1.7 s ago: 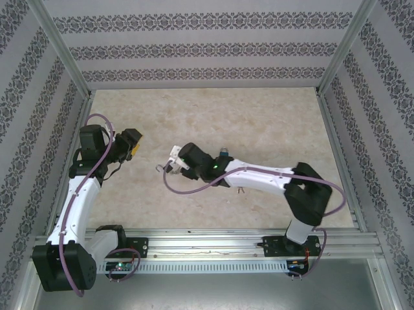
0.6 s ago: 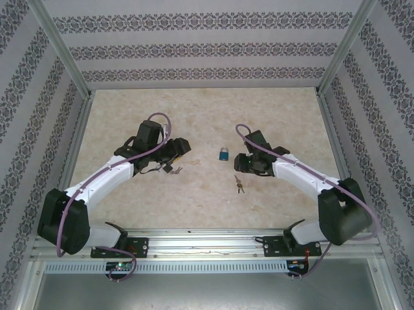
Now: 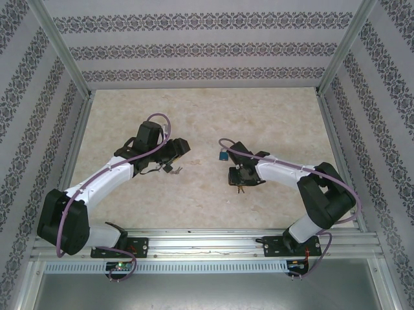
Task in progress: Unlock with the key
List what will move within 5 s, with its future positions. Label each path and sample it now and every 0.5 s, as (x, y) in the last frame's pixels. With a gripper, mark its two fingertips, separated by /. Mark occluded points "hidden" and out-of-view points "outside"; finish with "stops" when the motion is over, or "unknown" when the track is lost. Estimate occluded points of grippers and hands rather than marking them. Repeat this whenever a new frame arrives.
silver keys on a ring: (239, 185) (238, 183) (224, 167) (208, 155) (202, 150) (198, 143) (195, 136) (197, 135) stops
robot's left gripper: (182, 155)/(190, 149) (182, 154)/(190, 149) (179, 148)/(186, 143) (187, 133)/(190, 131) (198, 141)/(200, 141) (203, 145)/(203, 145) (195, 128)/(195, 128) (195, 121)/(195, 121) stops
robot's right gripper: (233, 181)/(241, 181) (238, 182)/(239, 182) (222, 164)/(222, 164) (204, 156)/(204, 156) (200, 158)/(200, 158) (200, 156)/(200, 155) (211, 136)/(216, 135) (203, 128)/(206, 128) (198, 125)/(199, 124) stops

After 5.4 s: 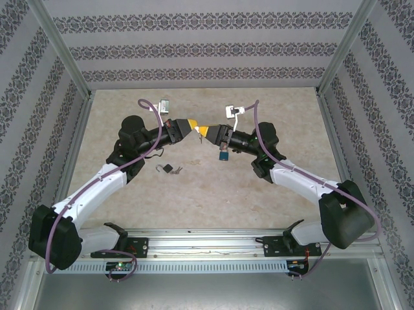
blue padlock: (224, 154) (224, 154) (224, 154) (224, 154) (224, 154) (224, 154) (224, 154) (223, 154) (215, 153) (205, 153) (205, 153)
silver keys on a ring: (200, 135) (218, 139) (236, 143) (251, 148) (262, 156) (266, 159) (267, 160) (266, 161) (264, 160) stops
robot's left gripper: (195, 123)/(196, 123) (186, 120)/(188, 118) (189, 136)/(199, 131) (206, 141)/(221, 137) (218, 147)/(232, 146) (216, 157)/(228, 157) (219, 156)/(226, 156) (221, 155)/(225, 155) (211, 131)/(215, 130) (205, 143)/(214, 141) (203, 149)/(215, 148)
robot's right gripper: (200, 128)/(200, 128) (206, 130)/(206, 130) (234, 134)/(234, 134) (257, 145)/(257, 145) (266, 157)/(266, 157) (268, 158)/(268, 158) (268, 159)/(268, 159) (268, 160)/(268, 160) (266, 160)/(266, 160) stops

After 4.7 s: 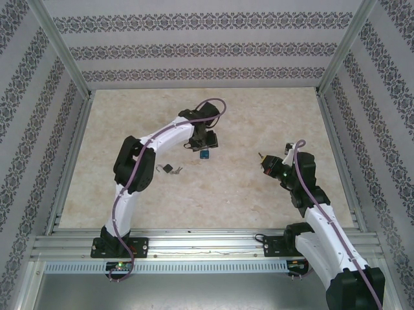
blue padlock: (205, 153) (205, 153) (206, 153) (205, 154) (205, 154) (204, 154) (204, 154) (206, 155) (210, 157) (213, 157) (216, 157)
robot's left gripper: (202, 149)/(212, 147) (203, 149)/(214, 150) (201, 153)/(209, 155) (206, 154)/(210, 154) (203, 154)/(212, 154) (199, 152)/(209, 154) (200, 156)/(208, 157) (204, 157)/(210, 158) (211, 159)/(215, 157) (213, 160)/(218, 157) (204, 157)/(214, 151)

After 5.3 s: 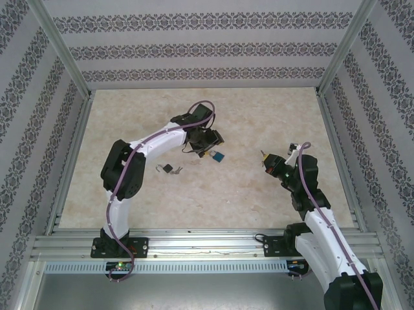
blue padlock: (217, 156) (217, 156) (218, 156) (217, 157) (215, 157) (214, 158) (207, 154) (204, 152) (204, 152) (199, 146) (191, 141)
silver keys on a ring: (264, 157) (267, 157) (271, 158) (271, 159) (272, 160) (272, 161) (267, 163) (266, 164) (267, 164) (253, 161) (227, 153)
robot's left gripper: (209, 152)/(219, 145) (208, 162)/(219, 154) (212, 157)/(222, 149) (212, 161)/(221, 154) (212, 161)/(219, 156) (209, 160)/(216, 157) (198, 154)/(206, 151) (198, 154)/(208, 151) (200, 155)/(207, 153) (199, 152)/(206, 150) (188, 136)/(194, 131)
robot's right gripper: (265, 156)/(265, 156) (268, 156)/(269, 156) (273, 158)/(273, 158) (275, 159)/(276, 159) (276, 159)/(277, 159) (273, 161)/(274, 161) (267, 163)/(267, 163) (268, 163)/(268, 163) (268, 163)/(268, 163) (258, 164)/(259, 164) (228, 153)/(228, 153)

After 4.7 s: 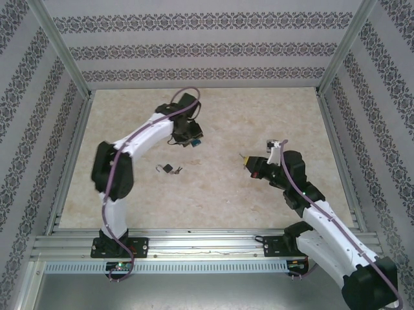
blue padlock: (195, 141) (188, 141) (190, 136) (191, 134) (192, 133) (193, 133) (193, 131) (192, 130) stops
silver keys on a ring: (244, 160) (215, 149) (202, 146) (201, 143) (200, 141) (200, 140) (201, 138) (199, 137) stops
robot's left gripper: (192, 143)/(198, 139) (185, 141)/(191, 136) (187, 136)/(191, 130) (189, 134)/(193, 128) (190, 134)/(193, 128) (190, 134)/(194, 127) (191, 132)/(194, 126) (190, 130)/(193, 124) stops
robot's right gripper: (246, 159)/(246, 159) (217, 149)/(217, 149) (205, 147)/(205, 147) (202, 142)/(202, 142) (201, 142)/(202, 141) (201, 141)/(201, 141) (203, 139)/(203, 139) (201, 136)/(201, 136) (198, 136)/(198, 136) stops

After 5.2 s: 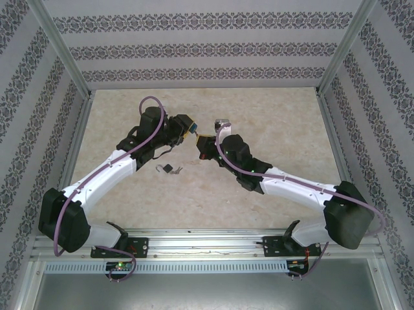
robot's right gripper: (198, 137)/(198, 137) (197, 138)/(197, 138) (199, 135)/(199, 135) (196, 134)/(196, 134) (196, 134)/(196, 134) (195, 135)/(196, 135) (195, 131)/(195, 131) (194, 130)/(194, 130) (194, 131)/(194, 131) (197, 127)/(197, 127) (195, 127)/(195, 127)

